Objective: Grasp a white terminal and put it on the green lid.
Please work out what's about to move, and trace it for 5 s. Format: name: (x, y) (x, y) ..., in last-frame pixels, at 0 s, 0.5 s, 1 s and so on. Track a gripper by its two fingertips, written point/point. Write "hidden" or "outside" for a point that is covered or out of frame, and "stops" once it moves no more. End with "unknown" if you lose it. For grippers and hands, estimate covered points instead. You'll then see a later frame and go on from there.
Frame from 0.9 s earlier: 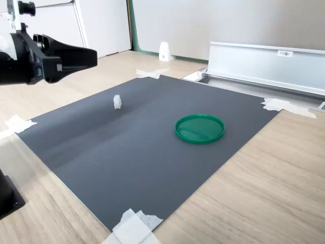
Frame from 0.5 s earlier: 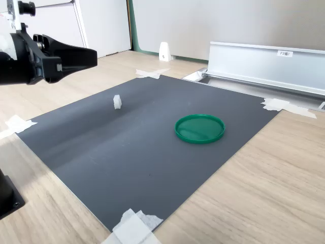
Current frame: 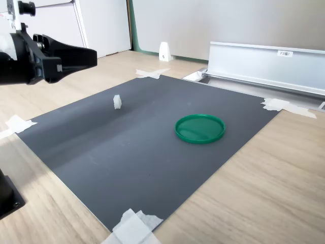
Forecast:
black robot gripper: (94, 57)/(97, 58) (94, 69)/(97, 71) (84, 51)/(89, 50) (96, 65)/(102, 65) (108, 74)/(124, 79) (97, 74)/(119, 80) (99, 84)/(122, 89) (102, 92)/(124, 97) (104, 100)/(125, 105) (109, 103)/(123, 106) (114, 102)/(122, 104)

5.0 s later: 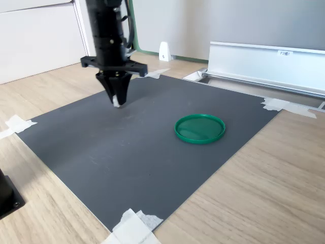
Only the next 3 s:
white terminal block: (117, 100) (144, 108) (171, 115) (198, 123) stops
black robot gripper: (114, 102)/(122, 104) (139, 109)/(151, 112) (163, 116)/(180, 121) (188, 124)/(208, 130) (165, 108)/(179, 113) (142, 92)/(151, 95) (118, 77)/(122, 78)

